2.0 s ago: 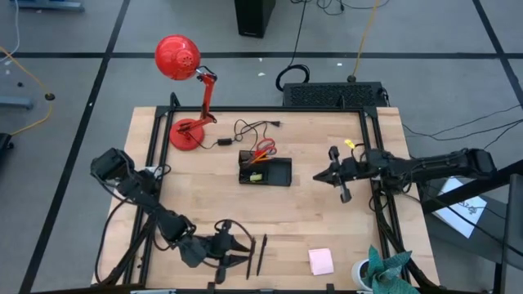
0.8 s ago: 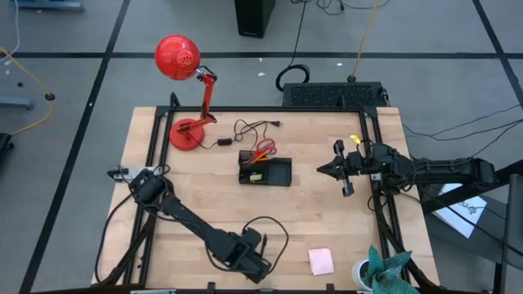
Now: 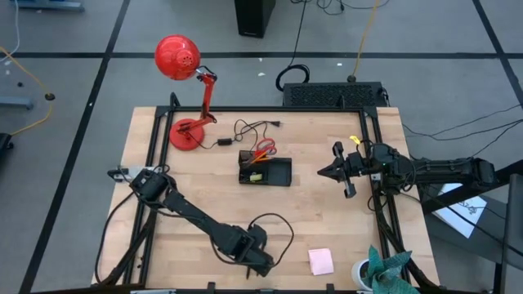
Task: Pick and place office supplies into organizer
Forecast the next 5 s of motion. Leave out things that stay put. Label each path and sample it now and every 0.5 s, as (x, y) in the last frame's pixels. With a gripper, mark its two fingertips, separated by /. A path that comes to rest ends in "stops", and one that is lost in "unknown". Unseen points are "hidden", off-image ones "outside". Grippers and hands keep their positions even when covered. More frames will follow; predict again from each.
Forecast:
thick black pen: (250, 258) (250, 258) (247, 258) (244, 258) (235, 259) (235, 259) (235, 258) hidden hidden (248, 222) (261, 179)
robot's left gripper: (253, 251)/(259, 258) (243, 244)/(256, 254) (239, 247)/(250, 255) (229, 243)/(240, 252) (223, 243)/(234, 251) (227, 248)/(240, 253) (229, 246)/(234, 250) (233, 245)/(233, 246) (258, 221)/(259, 221) (269, 189)/(269, 189) (269, 180)/(269, 181)

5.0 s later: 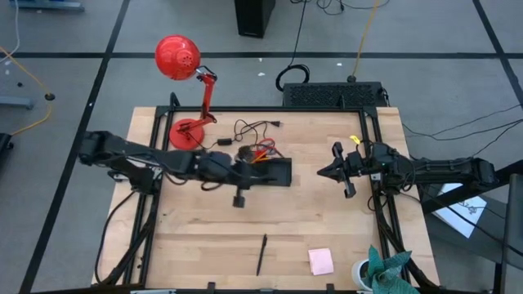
thick black pen: (261, 179) (259, 170) (256, 162) (253, 154) stops
robot's left gripper: (269, 180)/(269, 181) (262, 163)/(262, 164) (264, 157)/(263, 158) (259, 151)/(258, 152) (259, 152)/(259, 153) (260, 155)/(260, 156) (260, 146)/(260, 156) (245, 156)/(247, 165) (246, 216)/(247, 220) (271, 251)/(271, 252) (268, 246)/(269, 247)

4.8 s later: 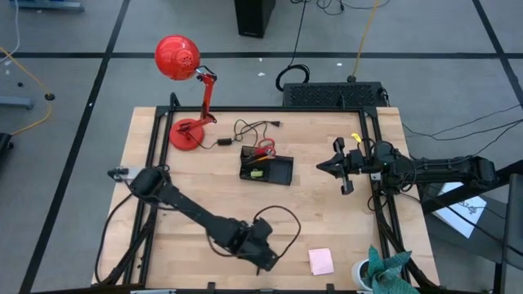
slim black pen: (261, 255) (261, 255) (261, 255) (261, 255) (255, 249) hidden (249, 236) (224, 223) hidden hidden (249, 160)
robot's left gripper: (268, 246)/(268, 246) (262, 248)/(267, 254) (263, 240)/(270, 248) (259, 240)/(263, 246) (258, 241)/(258, 241) (279, 240)/(279, 240) (287, 230)/(287, 232) (270, 201)/(270, 201) (281, 174)/(281, 175) (285, 175)/(285, 176) (265, 164)/(265, 165)

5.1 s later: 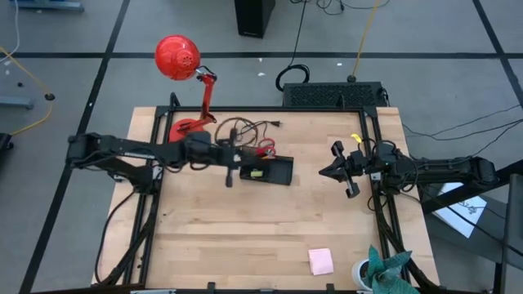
robot's left gripper: (260, 159)/(260, 160) (259, 148)/(259, 148) (264, 151)/(264, 152) (264, 152)/(264, 153) (263, 148)/(263, 156) (253, 154)/(251, 164) (229, 206)/(229, 206) (230, 220)/(230, 220) (242, 219)/(242, 220) (241, 223)/(240, 224) (238, 228)/(237, 229)
robot's right gripper: (320, 172)/(320, 172) (318, 168)/(318, 168) (318, 168)/(318, 168) (317, 169)/(317, 169) (318, 168)/(318, 168) (317, 169)/(317, 169) (313, 172)/(313, 172) (307, 184)/(307, 184) (300, 202)/(300, 201) (300, 254)/(299, 247) (311, 284)/(309, 271)

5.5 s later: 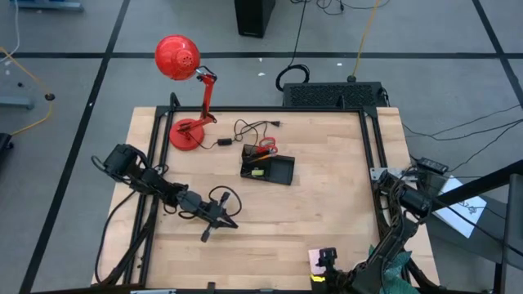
pink sticky note pad: (320, 261) (320, 261) (320, 258) (322, 250) (321, 240) (311, 236) (297, 215) (284, 188) (281, 174) (281, 176) (281, 170)
robot's right gripper: (321, 283)/(318, 265) (323, 267)/(322, 252) (322, 258)/(322, 244) (321, 254)/(321, 253) (319, 249)/(319, 249) (311, 240)/(311, 240) (298, 231)/(298, 231) (282, 191)/(282, 191) (273, 179)/(273, 179) (279, 179)/(279, 179) (276, 173)/(276, 173)

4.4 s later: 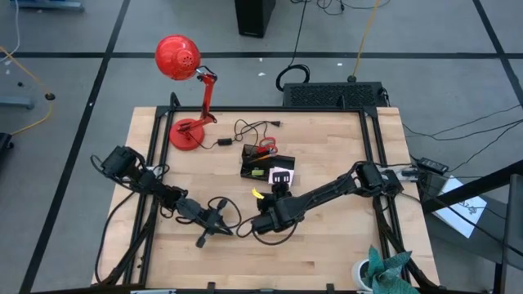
robot's left gripper: (233, 235)/(232, 236) (233, 235)/(232, 236) (233, 235)/(232, 236) (232, 236)/(232, 237) (234, 233)/(233, 234) (242, 227)/(242, 228) (232, 197)/(232, 197) (204, 167)/(204, 167) (216, 179)/(216, 179) (212, 165)/(212, 165) (208, 168)/(208, 168)
robot's right gripper: (278, 181)/(278, 181) (277, 173)/(277, 173) (279, 175)/(279, 175) (278, 185)/(278, 181) (273, 186)/(275, 178) (254, 210)/(254, 209) (276, 191)/(276, 191) (322, 172)/(322, 172) (323, 178)/(323, 178) (324, 169)/(324, 169) (325, 171)/(325, 171)

